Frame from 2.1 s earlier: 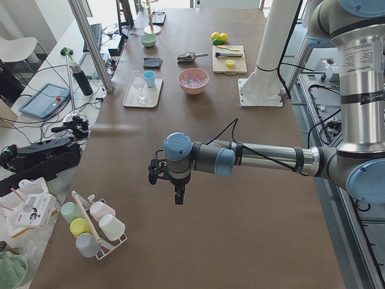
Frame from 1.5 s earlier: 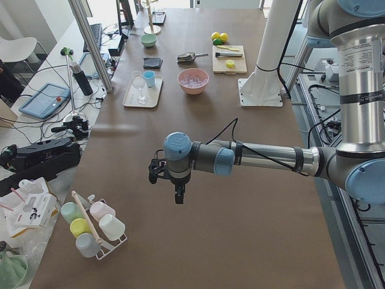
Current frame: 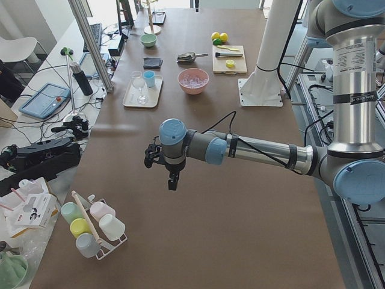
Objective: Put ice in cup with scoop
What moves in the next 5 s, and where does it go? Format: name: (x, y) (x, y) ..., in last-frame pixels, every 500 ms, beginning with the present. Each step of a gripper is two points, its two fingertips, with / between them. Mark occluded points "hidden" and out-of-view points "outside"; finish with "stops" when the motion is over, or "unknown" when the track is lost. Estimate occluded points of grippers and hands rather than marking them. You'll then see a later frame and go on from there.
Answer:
metal scoop: (189, 57) (189, 57) (189, 57) (189, 57) (189, 57) (189, 57) (189, 57) (189, 57) (187, 52) (186, 45) (184, 39)
robot's left gripper: (175, 188)/(179, 168) (172, 173)/(179, 155) (171, 151)/(182, 137) (170, 132)/(183, 122) (179, 112)/(193, 105) (193, 107)/(207, 103) (197, 106)/(211, 102) (199, 101)/(213, 99) (200, 99)/(214, 96) stops
robot's right gripper: (198, 10)/(198, 5) (199, 23)/(199, 18) (202, 39)/(202, 33) (201, 50)/(202, 43) (205, 56)/(205, 49) (207, 57)/(207, 52) (206, 58)/(206, 52) (206, 58)/(206, 55) (207, 57)/(207, 55) (207, 53)/(207, 52) (202, 38)/(201, 36)

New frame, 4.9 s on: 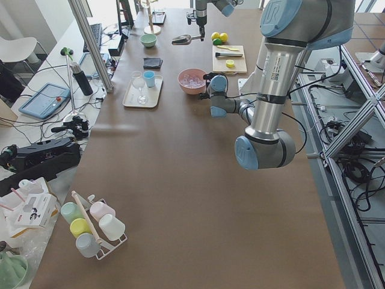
metal scoop: (184, 40) (185, 38) (188, 39) (192, 40) (196, 41) (198, 45) (199, 51) (200, 56) (200, 60) (199, 64) (198, 69)
robot's left gripper: (201, 98)/(214, 96) (194, 98)/(207, 97) (190, 98)/(203, 98) (189, 97)/(202, 98) (188, 97)/(201, 98) (188, 97)/(202, 98) (188, 97)/(201, 98) (185, 95)/(198, 97) stops
robot's right gripper: (203, 40)/(202, 39) (203, 33)/(202, 32) (205, 28)/(203, 27) (207, 26)/(204, 24) (208, 26)/(205, 25) (211, 27)/(208, 27) (212, 30)/(209, 29) (211, 33)/(208, 32) (212, 37)/(209, 36) (211, 39)/(208, 38) (208, 44)/(205, 43)

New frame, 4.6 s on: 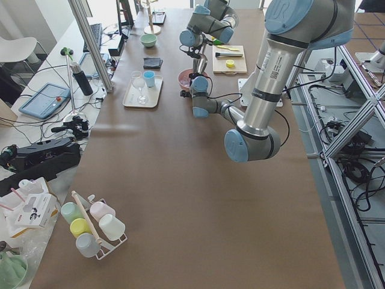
metal scoop: (199, 66) (198, 71) (197, 73) (198, 72) (199, 71) (200, 71) (202, 73) (203, 74) (202, 72) (201, 71) (200, 69)
robot's right gripper: (210, 40)/(207, 39) (207, 45)/(205, 44) (207, 50)/(204, 49) (208, 52)/(205, 51) (207, 53)/(204, 53) (206, 58)/(204, 57) (207, 60)/(204, 60) (210, 62)/(207, 61) (210, 61)/(208, 61) (208, 59)/(206, 59) (207, 59)/(204, 58)

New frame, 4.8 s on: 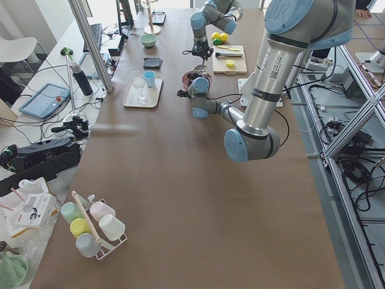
metal scoop: (201, 70) (198, 68) (196, 65) (192, 61) (182, 54) (172, 47) (169, 51) (166, 56) (163, 60) (162, 62) (160, 64)
robot's left gripper: (180, 95)/(194, 97) (180, 95)/(194, 97) (180, 95)/(193, 97) (180, 94)/(193, 96) (186, 99)/(200, 100) (186, 117)/(201, 117) (172, 146)/(188, 143) (177, 176)/(191, 165) (184, 193)/(192, 174) (186, 201)/(190, 180) (188, 209)/(190, 187)
robot's right gripper: (207, 59)/(205, 59) (206, 58)/(203, 57) (204, 55)/(201, 55) (199, 51)/(196, 51) (196, 46)/(193, 45) (193, 44)/(191, 43) (190, 45)/(190, 43) (193, 48)/(193, 47) (186, 56)/(186, 55) (181, 62)/(182, 60) (180, 60)/(181, 59)

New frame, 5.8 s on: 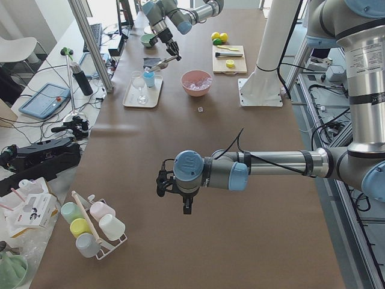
metal scoop: (160, 65) (160, 65) (162, 61) (164, 56) (172, 50) (181, 50) (186, 53) (188, 54) (189, 55) stops
robot's right gripper: (180, 59)/(181, 58) (180, 58)/(181, 57) (180, 58)/(181, 57) (183, 55)/(183, 54) (193, 48)/(194, 46) (203, 52)/(203, 50) (205, 54)/(205, 53) (207, 55)/(207, 53) stops

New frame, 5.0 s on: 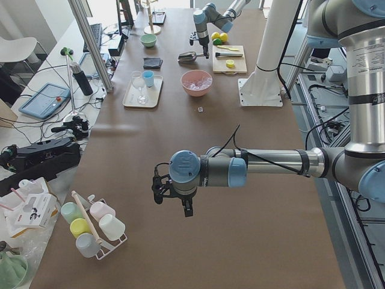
robot's right gripper: (208, 57)/(208, 56) (207, 61)/(207, 57) (207, 61)/(207, 55) (207, 57)/(207, 51) (199, 46)/(199, 40) (195, 28)/(193, 21) (197, 11)/(195, 5) (200, 4)/outside stops

